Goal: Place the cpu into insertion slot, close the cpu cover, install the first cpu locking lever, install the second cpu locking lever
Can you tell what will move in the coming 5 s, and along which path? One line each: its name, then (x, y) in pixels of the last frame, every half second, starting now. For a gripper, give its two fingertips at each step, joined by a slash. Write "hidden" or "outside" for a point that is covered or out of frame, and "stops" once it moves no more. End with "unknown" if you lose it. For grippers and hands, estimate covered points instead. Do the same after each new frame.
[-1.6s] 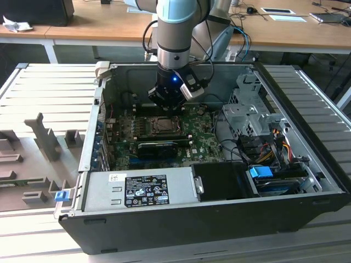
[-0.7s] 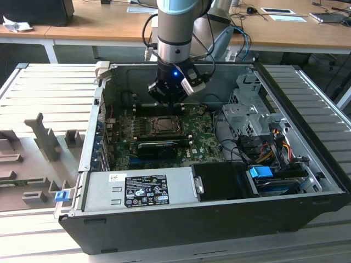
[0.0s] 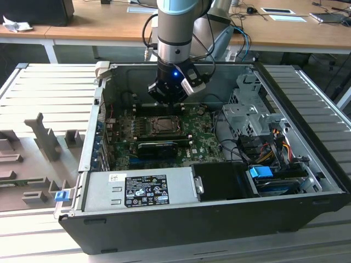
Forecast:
gripper: (171, 116)/(170, 116) (171, 116)/(171, 116) (171, 116)/(171, 116) (171, 117)/(171, 117) (171, 117)/(171, 117) (171, 114)/(171, 114) (172, 120)/(172, 120) (173, 120)/(173, 120) (173, 118)/(173, 118) (174, 124)/(174, 124) (175, 126)/(175, 126)

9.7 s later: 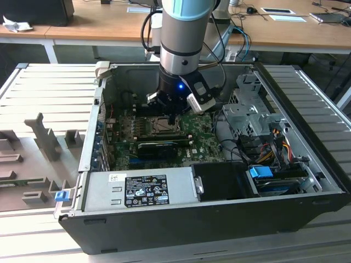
gripper: (173, 128)/(173, 128) (172, 129)/(172, 129) (172, 130)/(172, 130) (173, 132)/(172, 132) (172, 133)/(171, 133) (168, 133)/(168, 133) (165, 133)/(165, 133) (161, 137)/(161, 137) (160, 139)/(160, 139) (157, 138)/(157, 138) (156, 138)/(156, 138)

